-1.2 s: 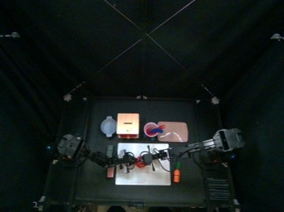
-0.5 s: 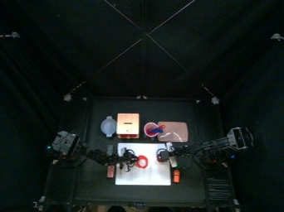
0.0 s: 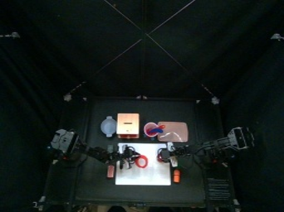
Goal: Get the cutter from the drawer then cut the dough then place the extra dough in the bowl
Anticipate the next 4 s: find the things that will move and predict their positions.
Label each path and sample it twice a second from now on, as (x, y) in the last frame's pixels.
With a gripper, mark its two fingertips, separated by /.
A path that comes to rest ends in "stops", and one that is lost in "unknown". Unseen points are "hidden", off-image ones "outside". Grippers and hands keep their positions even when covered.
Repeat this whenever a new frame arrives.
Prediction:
red dough ring: (142, 162) (142, 162) (142, 162) (142, 162) (144, 157) (132, 131) (119, 128) (109, 126) (108, 126)
robot's left gripper: (139, 151)/(140, 157) (140, 151)/(140, 159) (140, 150)/(141, 160) (141, 153)/(141, 160) (142, 151)/(143, 156) (129, 127)/(130, 133) (107, 119)/(110, 123) (105, 120)/(110, 126) (112, 121)/(117, 128)
robot's right gripper: (161, 162)/(159, 153) (158, 162)/(156, 152) (157, 162)/(155, 153) (157, 162)/(155, 153) (156, 161)/(154, 152) (154, 157)/(153, 148) (154, 157)/(153, 148) (154, 157)/(153, 148) (151, 156)/(150, 147)

